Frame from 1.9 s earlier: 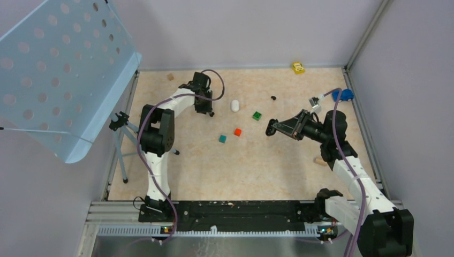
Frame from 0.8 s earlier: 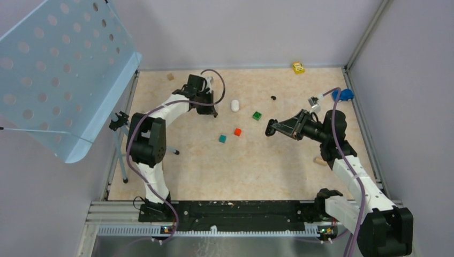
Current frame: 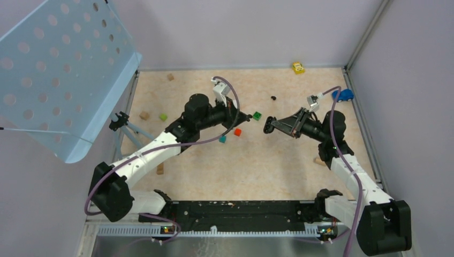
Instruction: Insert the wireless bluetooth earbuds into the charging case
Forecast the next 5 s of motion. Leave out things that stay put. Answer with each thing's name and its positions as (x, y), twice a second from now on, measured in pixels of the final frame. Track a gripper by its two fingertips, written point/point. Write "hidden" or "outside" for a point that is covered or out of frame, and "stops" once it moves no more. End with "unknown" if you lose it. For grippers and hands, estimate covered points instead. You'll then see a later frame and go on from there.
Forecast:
black charging case: (269, 125) (270, 122) (269, 121) (269, 121) (269, 121) (269, 121) (268, 125) (275, 130) (294, 133) stops
black earbud: (250, 116) (259, 120) (263, 123) (265, 123) hidden hidden hidden hidden hidden hidden hidden
robot's left gripper: (249, 117)/(249, 117) (258, 119)/(258, 119) (263, 124)/(263, 124) (264, 121)/(264, 121) (266, 123)/(266, 123) (264, 123)/(268, 125) (256, 121)/(266, 125) (252, 102)/(264, 106) (260, 101)/(270, 104) (272, 96)/(281, 99) (271, 95)/(281, 97)
robot's right gripper: (272, 123)/(273, 123) (273, 121)/(273, 121) (272, 119)/(272, 120) (272, 119)/(272, 120) (271, 120)/(272, 120) (271, 120)/(271, 120) (271, 121)/(271, 121) (272, 130)/(273, 130) (298, 131)/(299, 132) stops

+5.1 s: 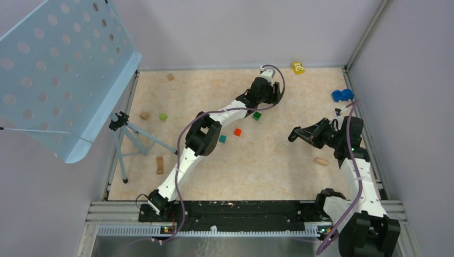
black charging case: (294, 134) (294, 133) (294, 133) (294, 133) (294, 133) (293, 134) (291, 139) (281, 151) (278, 157) (279, 155) (280, 151)
black earbud: hidden hidden hidden hidden (282, 103) (277, 110) (265, 131) (253, 151) (247, 156) stops
robot's left gripper: (271, 95)/(281, 96) (272, 96)/(279, 96) (278, 100)/(283, 101) (280, 100)/(282, 101) (280, 102)/(280, 102) (276, 107)/(277, 107) (266, 124)/(267, 124) (249, 152)/(249, 153) (244, 156)/(244, 157) (237, 143)/(243, 148) (245, 146)/(250, 149)
robot's right gripper: (297, 132)/(297, 133) (297, 131)/(297, 132) (296, 131)/(297, 132) (296, 132)/(297, 132) (296, 131)/(297, 132) (296, 131)/(297, 132) (295, 136)/(295, 137) (285, 149)/(286, 149) (280, 156)/(281, 156) (281, 154)/(281, 155) (281, 149)/(282, 150)

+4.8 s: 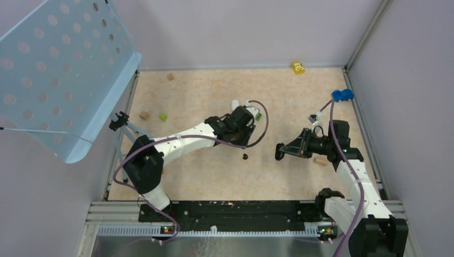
black charging case: (279, 151) (280, 151) (280, 150) (280, 150) (280, 150) (280, 150) (280, 150) (278, 150) (275, 149) (272, 147) (270, 146)
black earbud: (245, 156) hidden hidden hidden hidden hidden hidden hidden (255, 128) (261, 135) (267, 138)
robot's left gripper: (240, 141)/(246, 144) (245, 152)/(249, 154) (247, 155)/(251, 157) (247, 155)/(251, 157) (245, 155)/(248, 156) (243, 155)/(246, 156) (241, 156)/(242, 157) (240, 152)/(240, 152) (253, 128)/(253, 128) (261, 136)/(261, 136) (266, 138)/(266, 138)
robot's right gripper: (281, 150)/(282, 150) (282, 150)/(282, 150) (282, 149)/(282, 149) (282, 149)/(282, 150) (282, 149)/(282, 149) (282, 149)/(282, 149) (282, 149)/(282, 149) (281, 149)/(282, 149) (277, 147)/(277, 148) (274, 145)/(275, 146) (273, 144)/(273, 145)

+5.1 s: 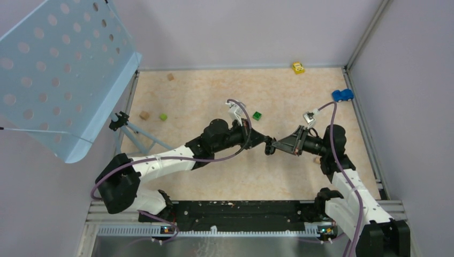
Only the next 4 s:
robot's left gripper: (267, 138)/(267, 138) (268, 139)/(268, 139) (269, 139)/(269, 139) (267, 138)/(271, 139) (262, 136)/(268, 138) (247, 119)/(255, 120) (223, 117)/(233, 116) (223, 119)/(233, 118) (224, 120)/(234, 119)
robot's right gripper: (272, 144)/(273, 144) (272, 144)/(272, 145) (272, 144)/(272, 144) (271, 144)/(271, 144) (271, 144)/(271, 145) (269, 143)/(269, 144) (266, 139)/(266, 139) (272, 148)/(273, 148) (291, 141)/(300, 147)

